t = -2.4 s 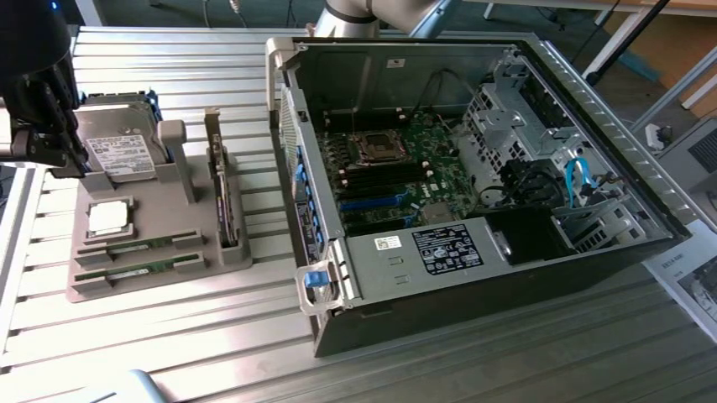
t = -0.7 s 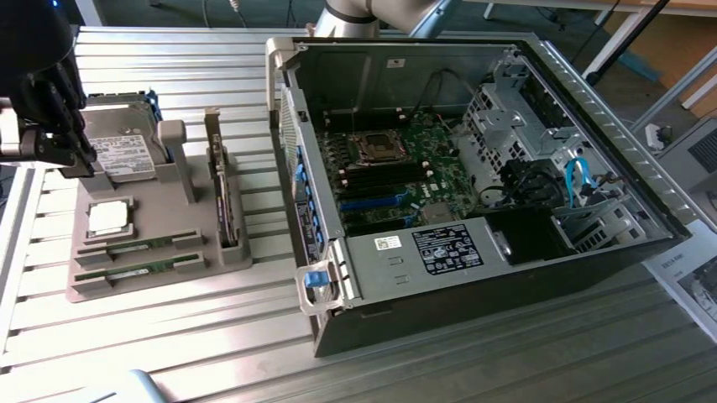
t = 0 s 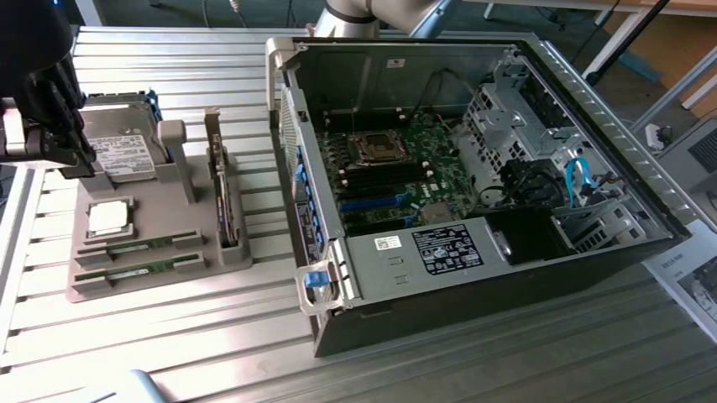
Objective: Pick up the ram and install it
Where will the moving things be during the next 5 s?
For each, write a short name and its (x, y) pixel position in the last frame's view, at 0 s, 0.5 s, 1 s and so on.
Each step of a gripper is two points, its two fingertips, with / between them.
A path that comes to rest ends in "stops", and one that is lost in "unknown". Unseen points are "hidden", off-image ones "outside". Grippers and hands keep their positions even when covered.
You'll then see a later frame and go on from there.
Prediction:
black two-finger gripper: (77, 177)/(87, 159) (78, 178)/(88, 160) (80, 181)/(90, 163) (84, 187)/(94, 169) (87, 191)/(96, 174) (89, 195)/(98, 177) (92, 200)/(101, 182) (96, 208)/(104, 190) (99, 215)/(107, 197) (102, 223)/(109, 205) (105, 230)/(112, 212)

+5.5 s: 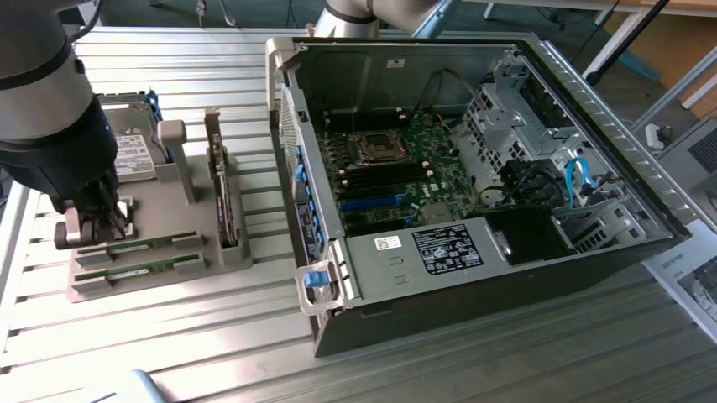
black two-finger gripper: (109, 237)/(115, 219) (112, 245)/(119, 227) (115, 252)/(122, 233) (119, 259)/(124, 240) (121, 259)/(126, 240) (123, 259)/(129, 240) (129, 258)/(134, 239) (134, 258)/(138, 239) (138, 259)/(143, 240) stops

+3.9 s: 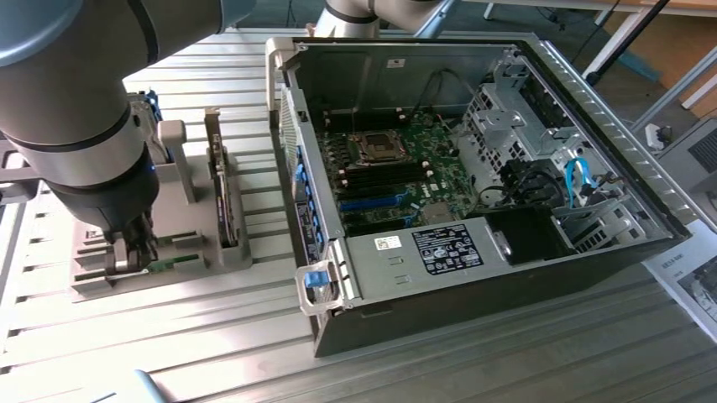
black two-finger gripper: (138, 259)/(142, 240) (140, 259)/(144, 240) (142, 260)/(145, 242) (143, 263)/(146, 246) (143, 266)/(146, 250) (143, 269)/(146, 253) (143, 271)/(145, 256) (143, 272)/(145, 257) (143, 273)/(145, 259) (143, 272)/(144, 261) (143, 270)/(143, 265)

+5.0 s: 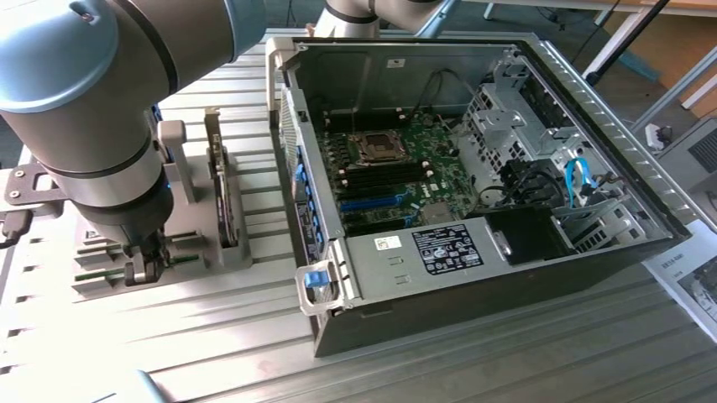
green RAM stick: (140, 270) (140, 270) (140, 269) (138, 268) (137, 266) (136, 265) (134, 262) (131, 259) (129, 256) (127, 254) (125, 251)
black two-finger gripper: (143, 270)/(143, 265) (143, 270)/(143, 265) (143, 269)/(143, 265) (142, 268)/(142, 263) (140, 266)/(140, 262) (139, 265)/(139, 260) (138, 262)/(138, 257) (136, 259)/(136, 255) (134, 256)/(134, 252) (132, 254)/(132, 249) (130, 251)/(130, 247)

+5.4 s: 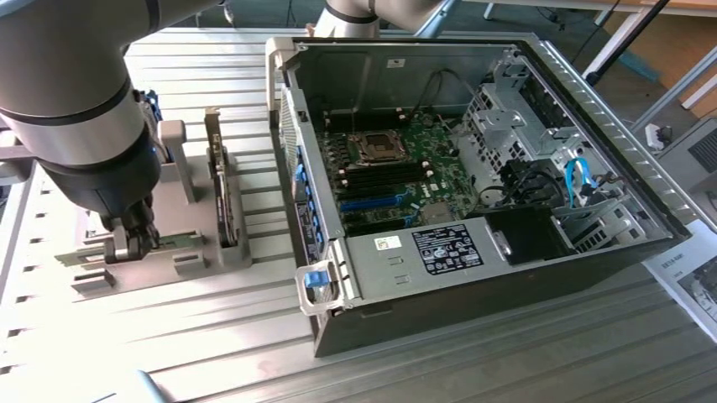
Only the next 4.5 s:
green RAM stick: (123, 250) (122, 247) (120, 245) (118, 243) (114, 239) (111, 235) (108, 232) (106, 229) (104, 226) (102, 223)
black two-finger gripper: (129, 250)/(129, 245) (127, 247)/(127, 243) (125, 245)/(125, 240) (123, 242)/(123, 237) (120, 238)/(120, 234) (118, 234)/(118, 230) (115, 231)/(115, 226) (113, 228)/(113, 223) (112, 224)/(112, 220) (110, 222)/(110, 217)

